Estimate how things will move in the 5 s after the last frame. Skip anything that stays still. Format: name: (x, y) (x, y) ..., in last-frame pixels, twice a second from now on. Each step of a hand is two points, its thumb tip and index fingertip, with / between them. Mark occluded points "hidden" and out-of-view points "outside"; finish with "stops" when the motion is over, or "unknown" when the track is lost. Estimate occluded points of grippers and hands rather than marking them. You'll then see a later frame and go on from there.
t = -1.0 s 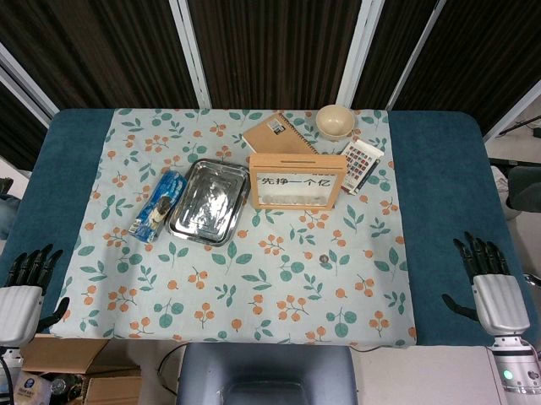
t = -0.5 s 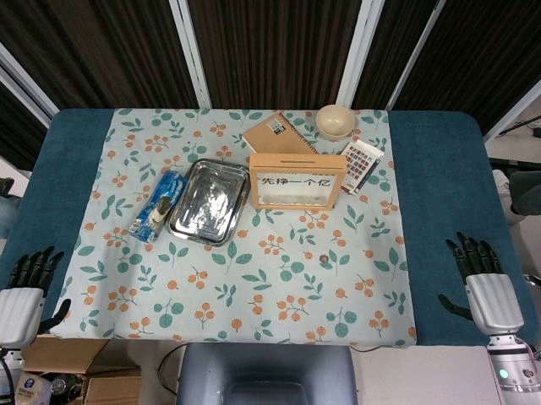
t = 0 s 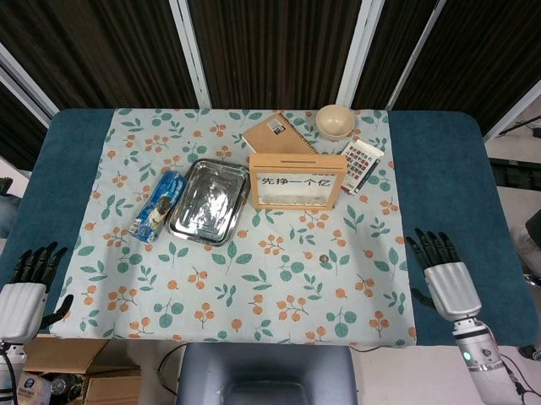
right robot hand: (412, 289)/(407, 237) (366, 273)/(353, 226) (350, 270)/(342, 238) (335, 268)/(330, 246) (329, 267)/(325, 251) (328, 266)/(323, 253) (327, 264)/(323, 255) (325, 262)/(322, 256) (324, 263)/(322, 257) stops

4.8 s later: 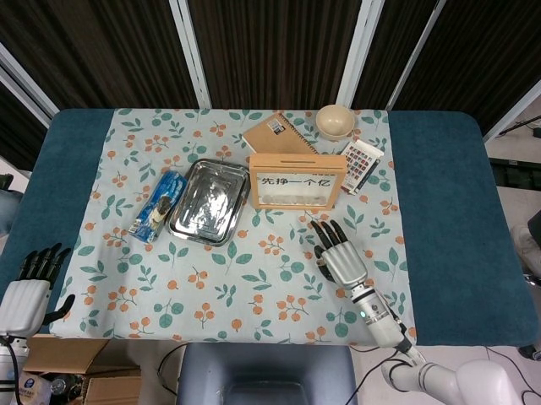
small silver coin: (320, 262) (321, 261) (322, 255) (336, 227) (351, 171) (325, 147) (305, 157) (300, 160) (298, 160) hidden hidden
left robot hand: (73, 294)/(70, 248) (73, 295)/(71, 249) (72, 295)/(70, 249) (72, 294)/(69, 248) (75, 293)/(72, 247) (72, 294)/(69, 247) (69, 294)/(66, 247) (67, 293)/(63, 246) (65, 293)/(59, 246) stops
right robot hand: (320, 265)/(319, 256) (320, 263)/(320, 258) (321, 257)/(322, 253) (335, 228)/(336, 224) (350, 173)/(352, 168) (324, 149)/(326, 145) (304, 159)/(305, 155) (299, 162)/(300, 157) (298, 161)/(298, 154) (303, 161)/(298, 138) (317, 156)/(311, 111)

